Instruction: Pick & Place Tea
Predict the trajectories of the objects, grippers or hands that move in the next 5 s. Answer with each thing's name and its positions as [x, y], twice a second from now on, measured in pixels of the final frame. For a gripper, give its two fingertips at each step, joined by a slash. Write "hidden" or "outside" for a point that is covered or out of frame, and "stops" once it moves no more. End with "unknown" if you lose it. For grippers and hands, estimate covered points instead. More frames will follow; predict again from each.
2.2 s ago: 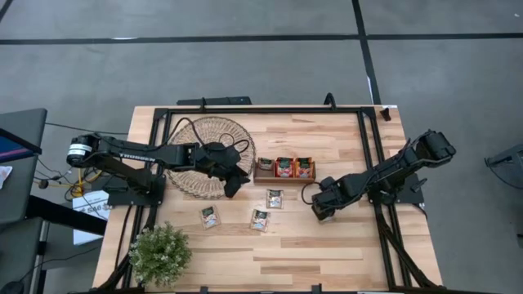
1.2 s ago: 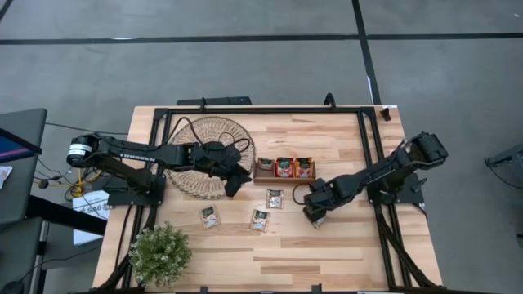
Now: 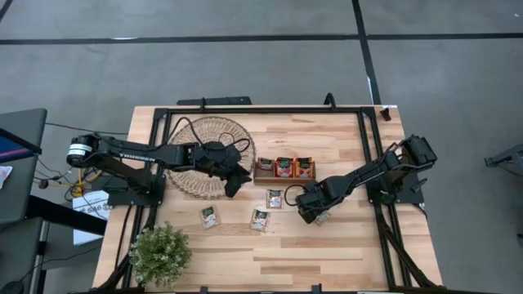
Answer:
beige tea packet: [320, 216] [322, 213] [321, 213] hidden hidden [271, 161] [269, 159] [266, 158] [266, 158] [263, 154] [263, 163]
robot's left gripper: [251, 174]/[252, 179] [251, 174]/[252, 179] [251, 174]/[253, 179] [260, 169]/[261, 174] [262, 167]/[263, 170] [262, 156]/[263, 159] [261, 154]/[263, 156] [260, 149]/[262, 151] [260, 145]/[260, 145] [258, 149]/[258, 149] [262, 161]/[262, 161]
robot's right gripper: [318, 208]/[320, 206] [320, 205]/[320, 205] [320, 206]/[320, 206] [304, 178]/[304, 178] [279, 151]/[279, 151] [274, 152]/[274, 152] [273, 150]/[273, 150] [271, 147]/[271, 147] [269, 148]/[269, 148] [276, 154]/[281, 148] [298, 154]/[305, 145]

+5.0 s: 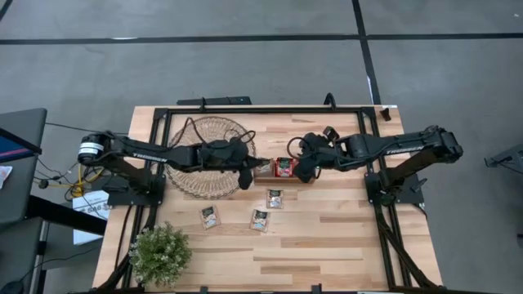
robot's left gripper: [262, 161]/[262, 161] [265, 160]/[265, 160] [269, 161]/[269, 161] [265, 160]/[265, 160] [265, 157]/[265, 157] [265, 156]/[265, 156] [265, 158]/[266, 160] [264, 147]/[266, 152] [252, 176]/[253, 181] [236, 183]/[238, 187] [213, 200]/[216, 204]
robot's right gripper: [298, 154]/[305, 145] [296, 155]/[302, 147] [295, 156]/[301, 148] [294, 157]/[300, 150] [294, 157]/[300, 150] [294, 157]/[300, 150] [294, 157]/[300, 150] [294, 158]/[300, 150] [297, 169]/[301, 161] [295, 183]/[298, 175] [295, 181]/[298, 173]

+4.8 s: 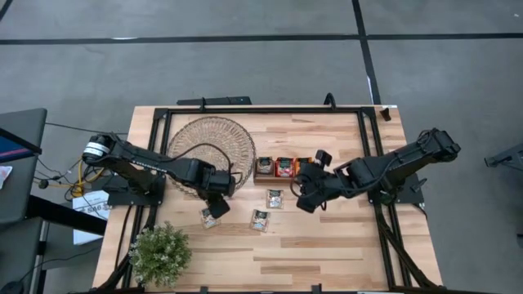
robot's left gripper: [215, 196]/[218, 200] [209, 201]/[214, 207] [207, 202]/[212, 211] [201, 205]/[207, 213] [201, 203]/[206, 212] [202, 205]/[205, 211] [206, 205]/[206, 205] [228, 182]/[228, 182] [260, 161]/[260, 161] [264, 163]/[264, 163] [265, 163]/[265, 163]
robot's right gripper: [295, 181]/[298, 173] [295, 182]/[298, 173] [295, 182]/[298, 174] [295, 183]/[298, 175] [295, 183]/[297, 175] [295, 183]/[297, 175] [295, 182]/[297, 175] [295, 182]/[297, 175] [310, 176]/[313, 168] [328, 157]/[332, 150] [338, 156]/[340, 150]

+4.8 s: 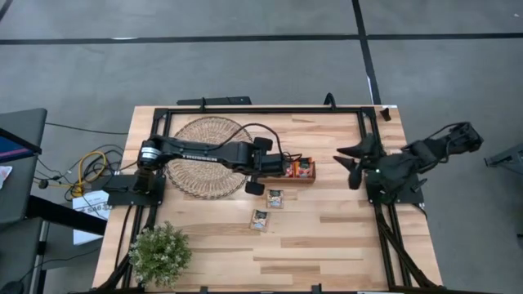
robot's left gripper: [266, 165]/[266, 165] [262, 157]/[262, 157] [261, 158]/[261, 158] [261, 159]/[261, 159] [262, 156]/[262, 156] [261, 149]/[260, 154] [262, 191]/[261, 197] [265, 209]/[263, 215] [262, 207]/[261, 213] [261, 209]/[260, 215] [260, 212]/[259, 216]

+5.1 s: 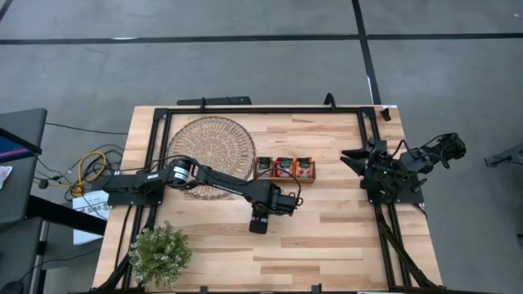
robot's left gripper: [260, 214]/[260, 215] [255, 213]/[255, 213] [266, 182]/[266, 182] [265, 159]/[265, 159] [263, 158]/[263, 158] [264, 162]/[264, 162] [264, 162]/[264, 162] [264, 158]/[264, 165] [274, 201]/[272, 210] [278, 189]/[278, 197] [279, 193]/[279, 201]

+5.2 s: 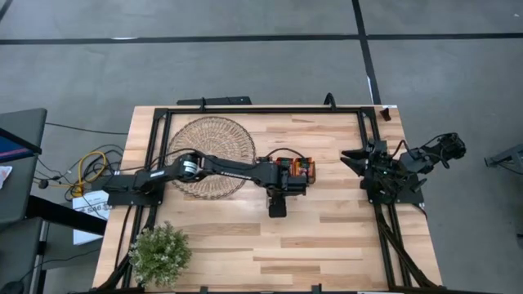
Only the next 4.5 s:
robot's left gripper: [278, 191]/[278, 200] [275, 203]/[276, 212] [277, 195]/[278, 203] [275, 202]/[277, 210] [278, 202]/[280, 210] [270, 201]/[272, 209] [271, 205]/[271, 207] [271, 205]/[271, 205] [268, 170]/[268, 170] [265, 156]/[265, 156]

